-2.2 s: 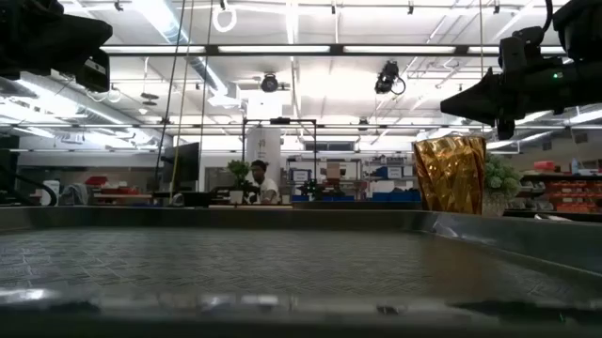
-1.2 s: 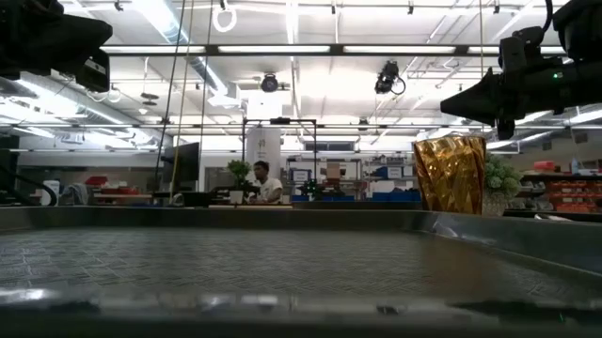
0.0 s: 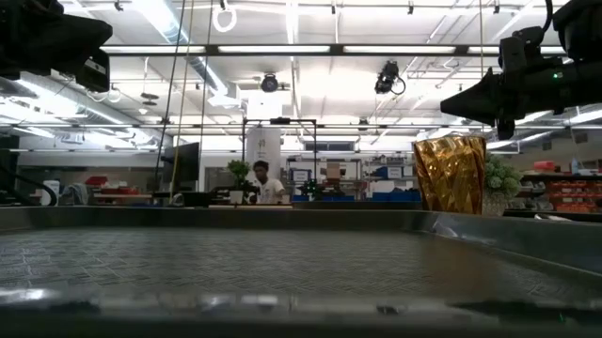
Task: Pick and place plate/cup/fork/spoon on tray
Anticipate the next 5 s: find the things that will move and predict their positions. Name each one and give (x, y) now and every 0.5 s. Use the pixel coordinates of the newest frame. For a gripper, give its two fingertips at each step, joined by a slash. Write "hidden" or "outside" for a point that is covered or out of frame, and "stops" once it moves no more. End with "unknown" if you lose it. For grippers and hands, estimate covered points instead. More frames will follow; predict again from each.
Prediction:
amber plastic cup: (451, 178) (451, 178) (451, 178) (451, 178) (451, 178) (451, 178) (451, 178) (451, 178) (451, 178) (449, 172) (439, 122)
right gripper: (440, 104)/(440, 109) (443, 72)/(443, 77) (447, 18)/(448, 23) (428, 83)/(430, 87) (445, 125)/(449, 127) (447, 139)/(451, 141) (438, 145)/(443, 149) (442, 160)/(447, 160) (447, 170)/(451, 167) (449, 155)/(454, 152) (443, 100)/(447, 98)

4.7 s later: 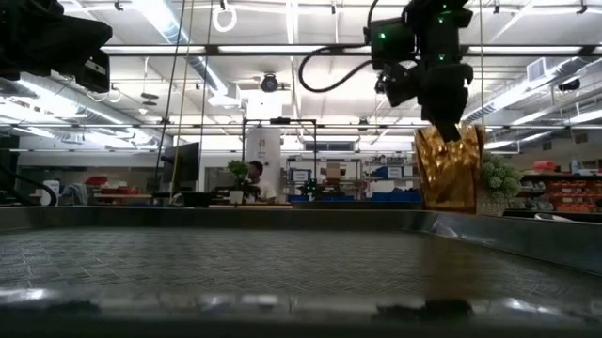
amber plastic cup: (449, 168) (433, 91) (416, 120) (398, 149) (391, 168) stops
right gripper: (450, 143)/(455, 140) (438, 72)/(442, 70) (410, 107)/(416, 105) (381, 142)/(389, 139) (380, 148)/(387, 143) (369, 122)/(375, 116) (331, 119)/(335, 118) (369, 169)/(378, 171) (404, 196)/(414, 196) (416, 211)/(424, 210) (414, 213)/(420, 211)

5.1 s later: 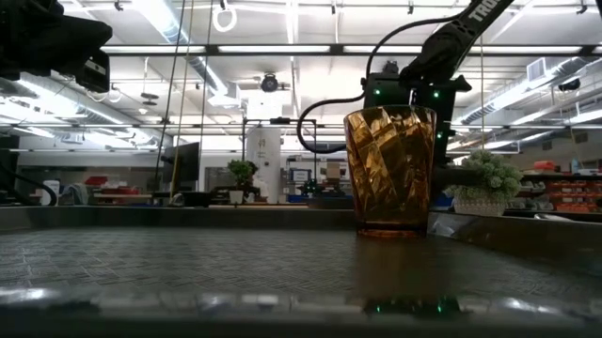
dark round plate: (367, 207) (357, 185) (313, 86) (286, 41) (276, 44) (279, 78) (309, 103) (325, 146) (334, 207) stops
right gripper: (414, 212)/(420, 211) (397, 174)/(402, 174) (342, 54)/(347, 57) outside outside outside outside outside outside outside outside

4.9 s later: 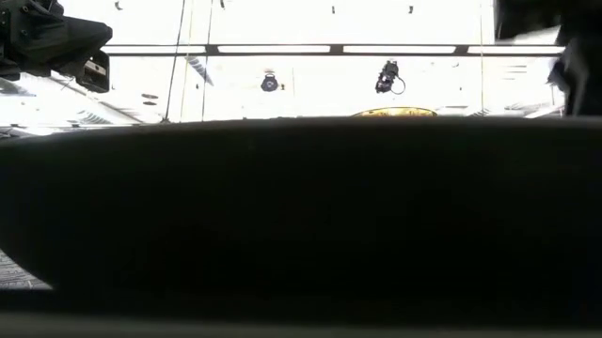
dark round plate: (334, 207) (334, 207) (334, 207) (334, 207) (323, 208) (315, 208) stops
reddish-orange plastic utensil: hidden hidden hidden hidden hidden hidden hidden (467, 105) (420, 51) hidden hidden
left gripper: (111, 30)/(111, 35) (115, 30)/(115, 34) (119, 36)/(119, 41) (123, 40)/(123, 44) (124, 40)/(124, 44) (124, 40)/(124, 44) (124, 38)/(124, 42) (131, 43)/(132, 50) (128, 32)/(130, 37) (134, 42)/(138, 50) (140, 51)/(145, 61)
right gripper: outside outside outside outside outside outside outside (481, 106)/(485, 109) (389, 19)/(393, 25) outside outside

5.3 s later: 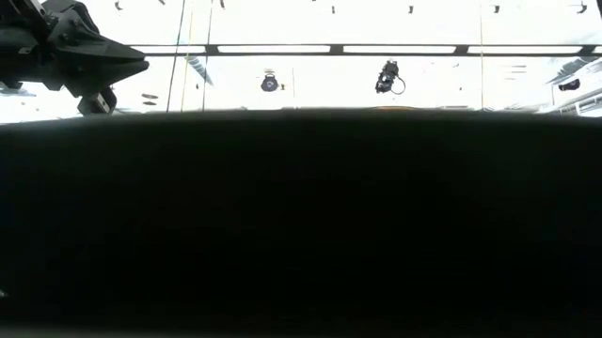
reddish-orange plastic utensil: hidden hidden hidden hidden hidden hidden (36, 71) (9, 93) hidden hidden hidden
right gripper: outside outside outside outside (4, 92)/(8, 107) (27, 80)/(36, 96) (49, 68)/(64, 84) (24, 95)/(39, 104) (4, 120)/(24, 126) (11, 100)/(45, 111) (21, 51)/(53, 74)

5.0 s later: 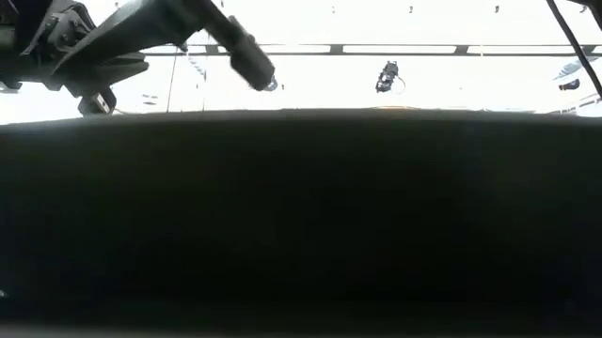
left gripper: (144, 56)/(149, 66) (146, 51)/(150, 60) (149, 42)/(151, 53) outside outside outside outside outside outside outside outside

